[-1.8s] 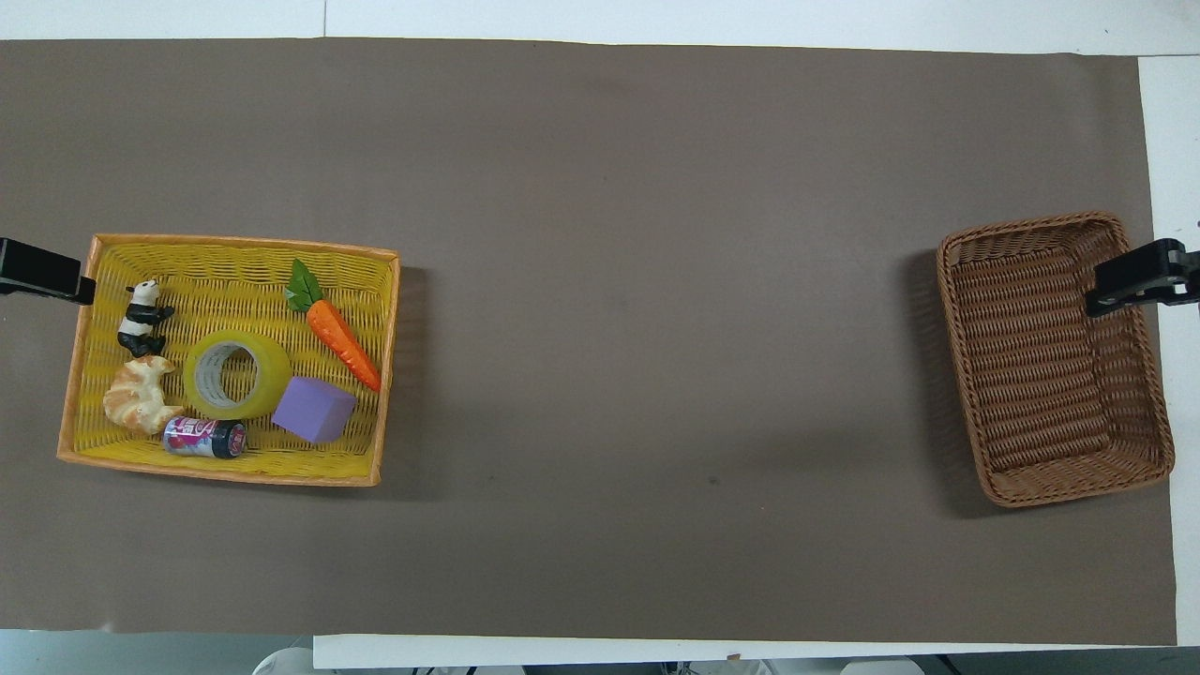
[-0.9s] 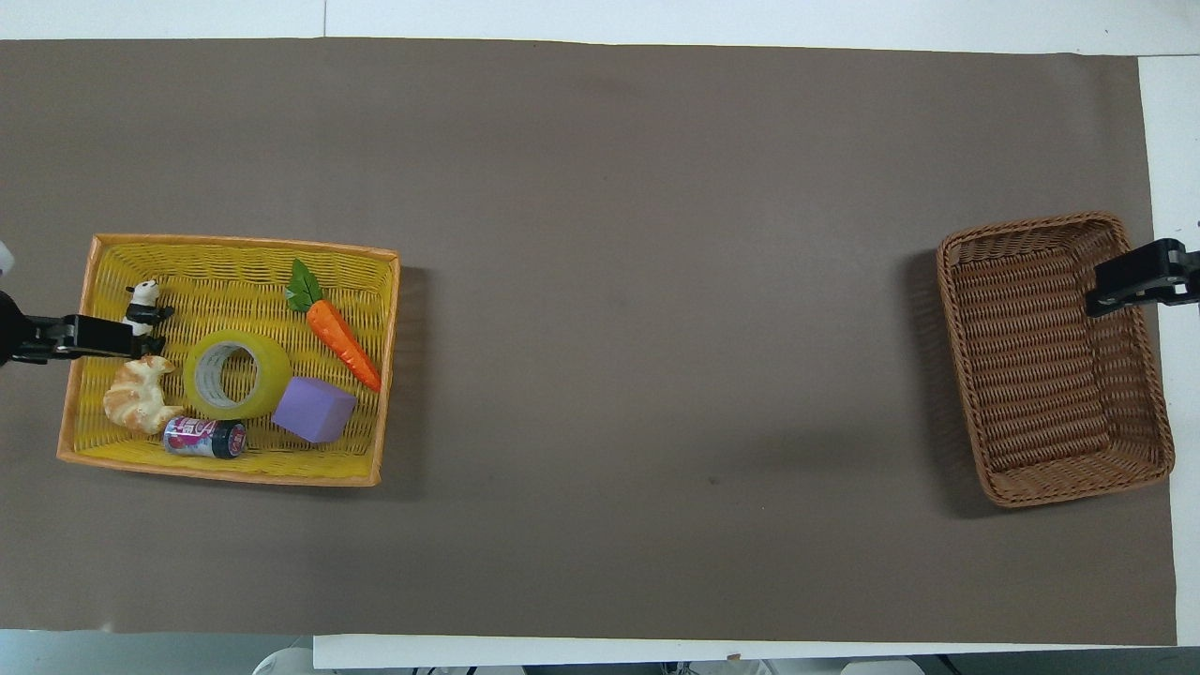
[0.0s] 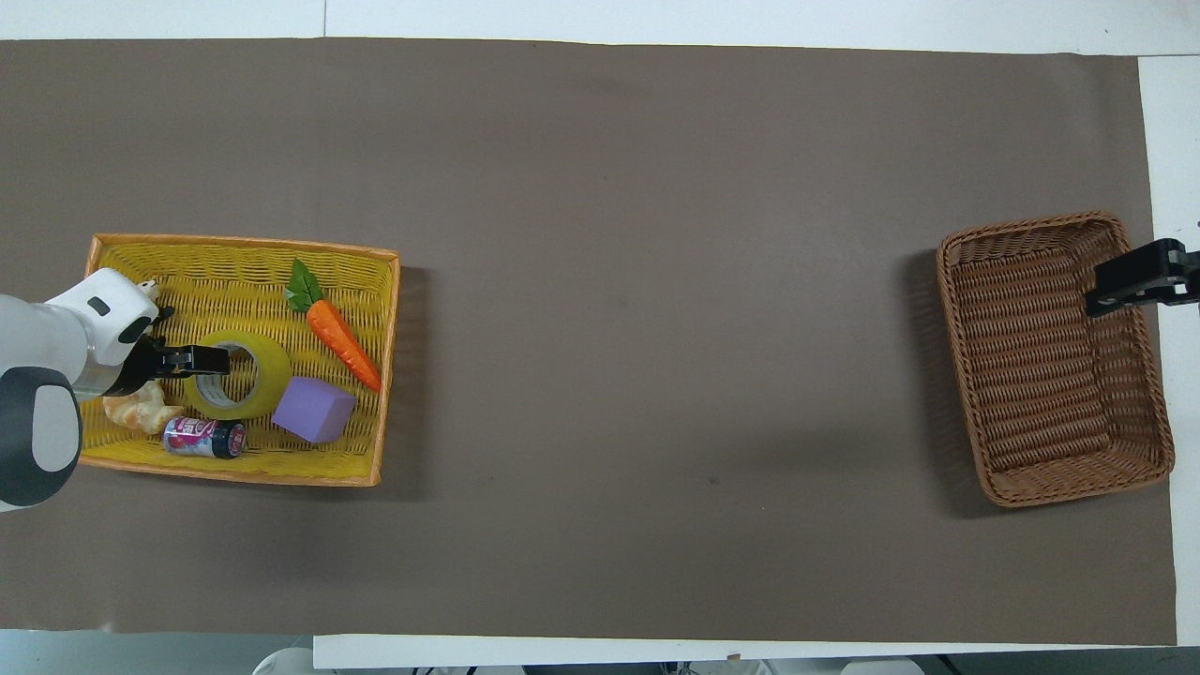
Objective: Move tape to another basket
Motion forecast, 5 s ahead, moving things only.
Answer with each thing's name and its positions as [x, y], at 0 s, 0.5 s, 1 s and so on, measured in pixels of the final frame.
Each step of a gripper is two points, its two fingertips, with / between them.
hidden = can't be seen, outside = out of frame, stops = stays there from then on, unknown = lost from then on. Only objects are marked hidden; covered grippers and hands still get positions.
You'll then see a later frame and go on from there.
yellow tape roll: [236, 375] [236, 375] [240, 370] [232, 344] [369, 296] [585, 326] [657, 362] [685, 381] stops
robot's left gripper: [219, 363]/[149, 370] [233, 372]/[174, 377] [238, 377]/[197, 380] [204, 354]/[189, 356] [330, 294]/[316, 300] [577, 333]/[562, 339] [645, 372]/[629, 376] [667, 386]/[650, 391] stops
robot's right gripper: outside/[1100, 306] outside/[1100, 306] outside/[1100, 306] outside/[1100, 306] outside/[1098, 308] [1098, 306]/[1024, 309] [978, 317]/[931, 317] [850, 324]/[805, 318] [795, 347]/[750, 329] [763, 370]/[713, 353] [755, 377]/[706, 362]

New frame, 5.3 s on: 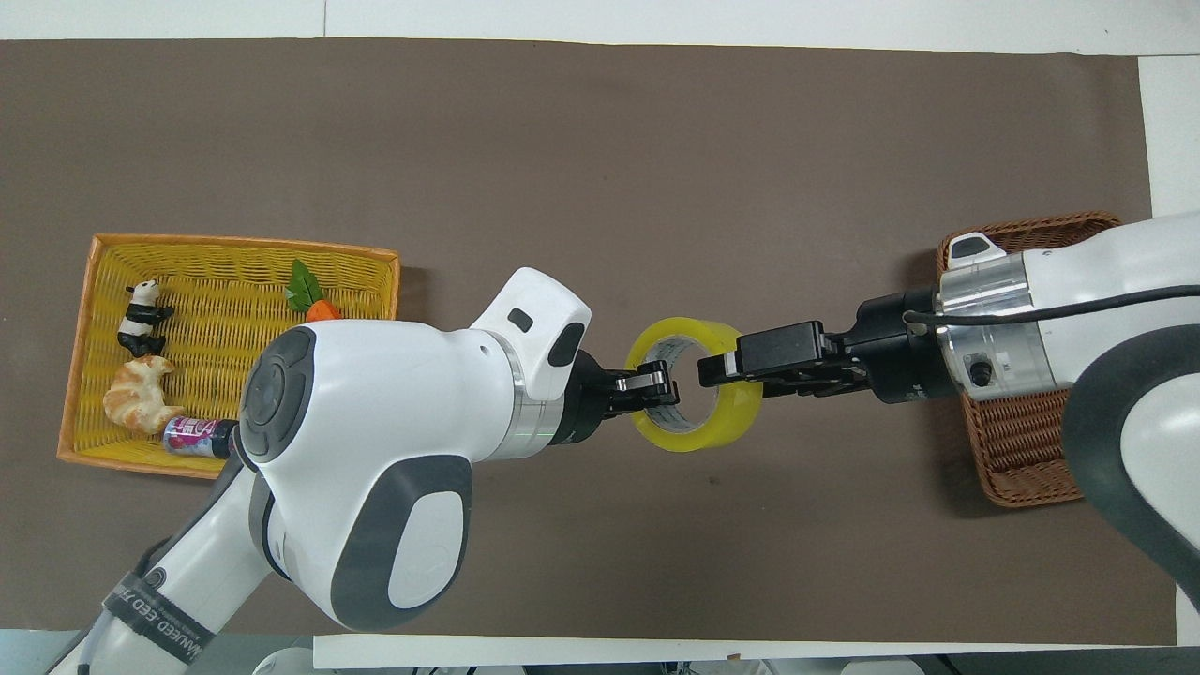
yellow tape roll: [694, 384] [694, 384] [692, 384] [710, 377] [738, 366] [869, 346] [993, 336] [1045, 342] [1052, 362] [1035, 368] [1036, 364]
robot's left gripper: [671, 389]/[654, 394] [671, 389]/[654, 394] [670, 388]/[653, 393] [669, 389]/[651, 394] [596, 365]/[512, 386] [274, 314]/[186, 335] outside outside [31, 295]/outside [98, 290]/[1, 296] [138, 298]/[41, 296]
robot's right gripper: [754, 384]/[707, 371] [749, 386]/[706, 376] [741, 385]/[711, 380] [740, 386]/[711, 382] [759, 379]/[730, 374] [908, 357]/[893, 349] [1043, 346]/[1036, 342] [1094, 338]/[1093, 338] [1092, 353]/[1092, 360] [1065, 364]/[1065, 372] [1078, 352]/[1073, 368]

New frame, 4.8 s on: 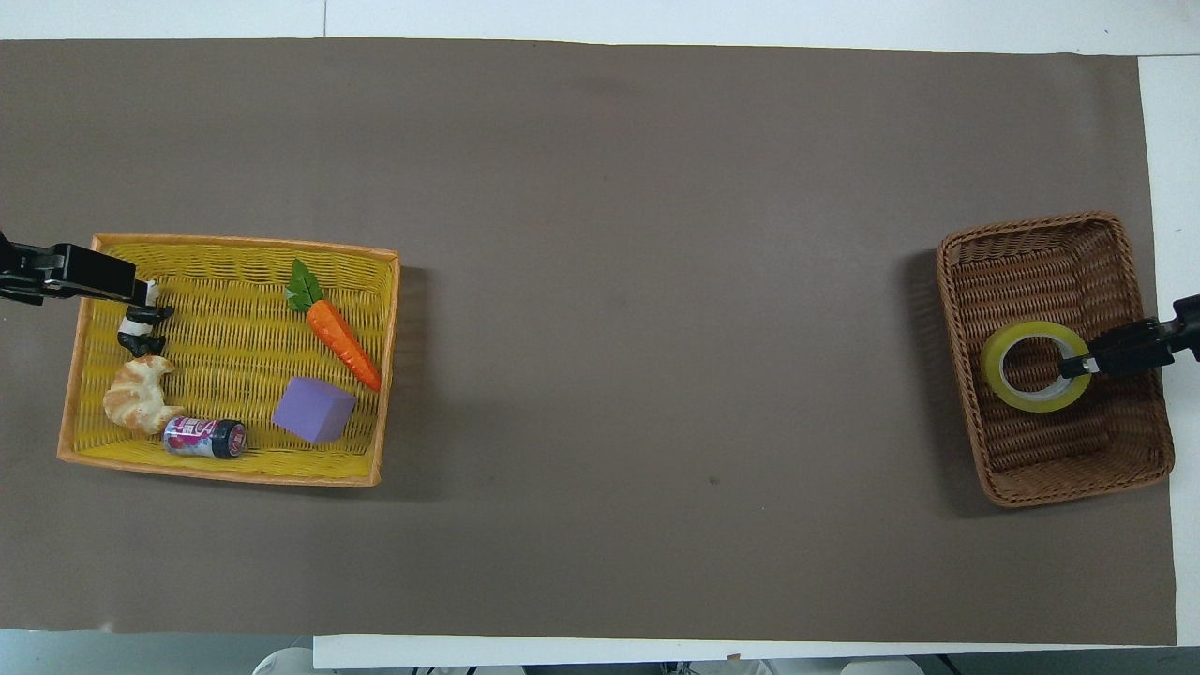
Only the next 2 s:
robot's left gripper: [133, 293]/[35, 292] [120, 301]/[17, 298] [157, 313]/[55, 305] stops
robot's right gripper: [1069, 359]/[1066, 370] [1103, 324]/[1090, 345] [1167, 263]/[1109, 292] outside/[1158, 321] outside/[1111, 326]

